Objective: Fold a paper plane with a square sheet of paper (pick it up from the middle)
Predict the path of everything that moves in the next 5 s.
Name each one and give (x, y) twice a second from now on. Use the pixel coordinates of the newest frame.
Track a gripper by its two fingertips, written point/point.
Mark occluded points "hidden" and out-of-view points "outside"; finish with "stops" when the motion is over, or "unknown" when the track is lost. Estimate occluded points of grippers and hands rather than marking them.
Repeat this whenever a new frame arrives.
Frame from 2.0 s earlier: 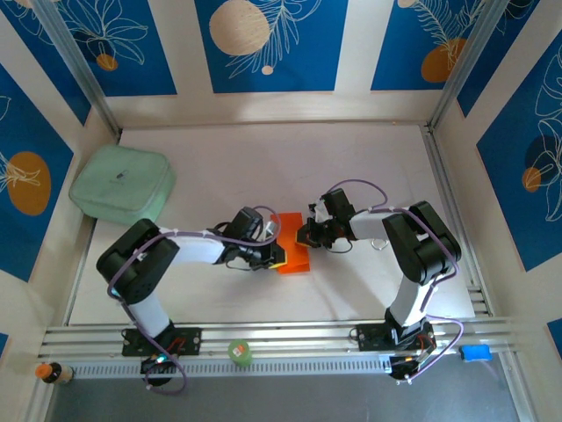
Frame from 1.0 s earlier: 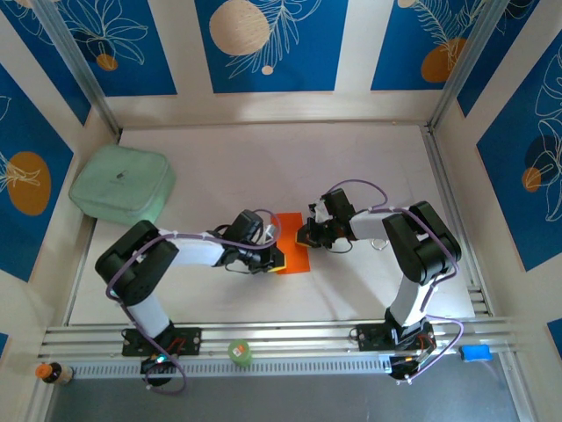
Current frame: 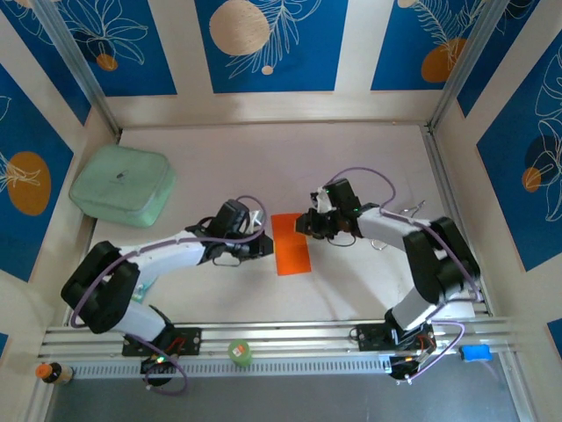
robot's left gripper: (272, 251)/(274, 250) (281, 219)/(282, 218) (281, 223)/(282, 222) (281, 222)/(282, 222) (281, 222)/(282, 222) (281, 222)/(282, 222) (281, 222)/(282, 222) (281, 222)/(283, 221) (277, 209)/(284, 206) (275, 224)/(282, 224) (288, 249)/(299, 259)
robot's right gripper: (296, 229)/(300, 231) (306, 248)/(312, 251) (302, 257)/(308, 261) (305, 262)/(313, 267) (305, 263)/(314, 269) (307, 263)/(316, 269) (302, 257)/(308, 262) (300, 247)/(304, 251) (301, 246)/(301, 246) (295, 239)/(298, 242) (296, 235)/(298, 237)

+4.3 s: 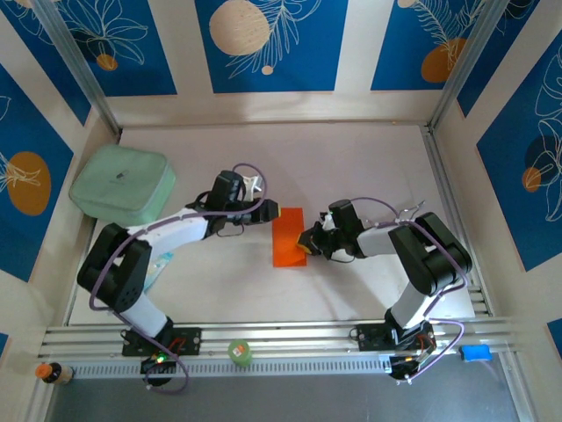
robot's left gripper: (273, 214)/(280, 213) (284, 243)/(293, 248) (292, 255)/(305, 271) (287, 251)/(300, 269) (293, 253)/(298, 260) (293, 253)/(293, 253) (305, 252)/(305, 252) (305, 254)/(305, 254) (300, 253)/(300, 253) (292, 254)/(292, 254) (285, 255)/(285, 255)
robot's right gripper: (298, 243)/(299, 244) (296, 233)/(298, 235) (296, 236)/(297, 237) (296, 236)/(297, 237) (296, 236)/(297, 237) (306, 230)/(311, 234) (318, 243)/(320, 245) (311, 253)/(311, 253) (314, 259)/(314, 259) stops

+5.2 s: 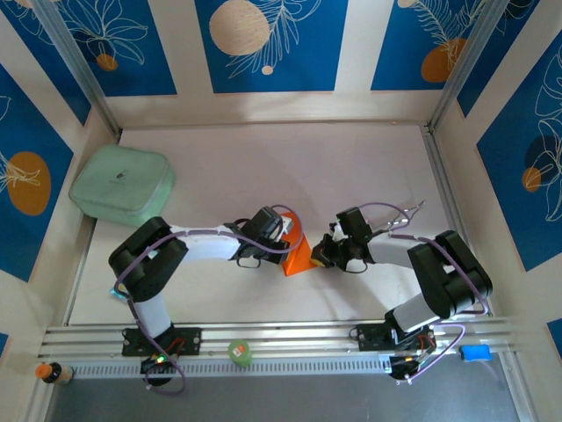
robot's right gripper: (312, 259)/(312, 259) (305, 256)/(305, 256) (306, 259)/(306, 259) (306, 259)/(306, 259) (306, 259)/(306, 259) (306, 259)/(306, 259) (306, 258)/(306, 258) (306, 258)/(306, 258) (306, 258)/(306, 258) (300, 245)/(300, 245) (292, 243)/(292, 243)

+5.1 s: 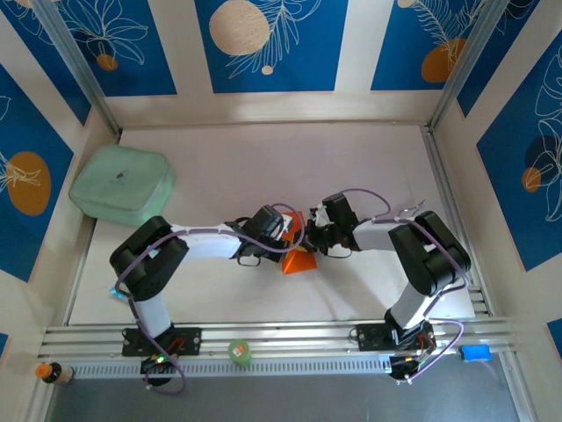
robot's left gripper: (284, 251)/(284, 251) (284, 251)/(284, 251) (284, 251)/(284, 251) (284, 251)/(284, 251) (284, 251)/(284, 251) (284, 251)/(284, 251) (283, 251)/(283, 251) (279, 239)/(284, 240) (298, 254)/(298, 254) (298, 258)/(298, 258) (293, 265)/(293, 265)
robot's right gripper: (292, 243)/(292, 243) (297, 248)/(297, 248) (300, 242)/(300, 242) (303, 239)/(303, 239) (305, 237)/(305, 237) (303, 231)/(303, 231) (297, 247)/(297, 247) stops

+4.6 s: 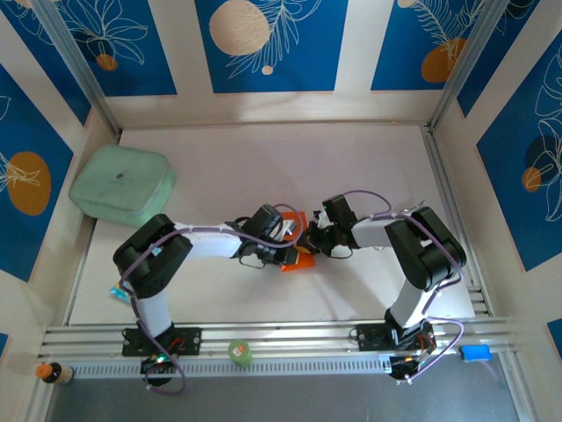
robot's left gripper: (296, 260)/(296, 260) (292, 265)/(292, 265) (283, 273)/(283, 273) (290, 254)/(290, 254) (287, 259)/(287, 259) (287, 260)/(287, 260) (286, 259)/(286, 259) (286, 259)/(286, 259) (285, 260)/(285, 260) (296, 251)/(296, 251) (294, 257)/(294, 257)
robot's right gripper: (297, 246)/(297, 246) (297, 246)/(297, 246) (297, 246)/(297, 246) (297, 246)/(297, 246) (298, 246)/(298, 246) (293, 251)/(293, 251) (303, 241)/(303, 241) (309, 232)/(309, 232) (301, 243)/(301, 243) stops

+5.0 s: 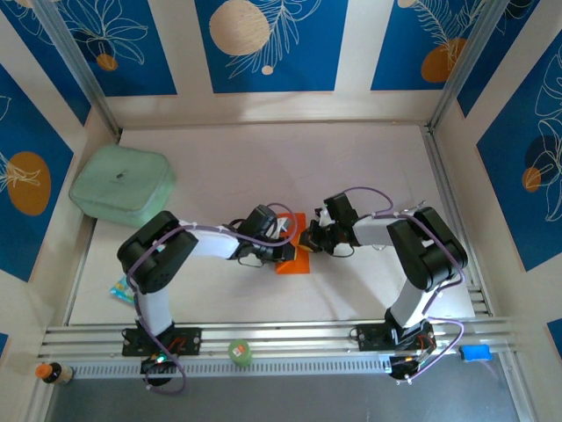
robot's left gripper: (294, 257)/(294, 257) (286, 264)/(286, 264) (274, 272)/(274, 272) (283, 260)/(283, 260) (281, 264)/(281, 264) (281, 264)/(281, 264) (282, 263)/(282, 263) (284, 246)/(288, 246) (283, 253)/(283, 253) stops
robot's right gripper: (301, 244)/(301, 244) (301, 244)/(301, 244) (301, 244)/(301, 244) (301, 244)/(301, 244) (293, 244)/(293, 244) (300, 245)/(300, 245) (311, 232)/(311, 232) (301, 250)/(307, 253) (298, 258)/(306, 263) (301, 261)/(310, 266) (296, 258)/(307, 264)

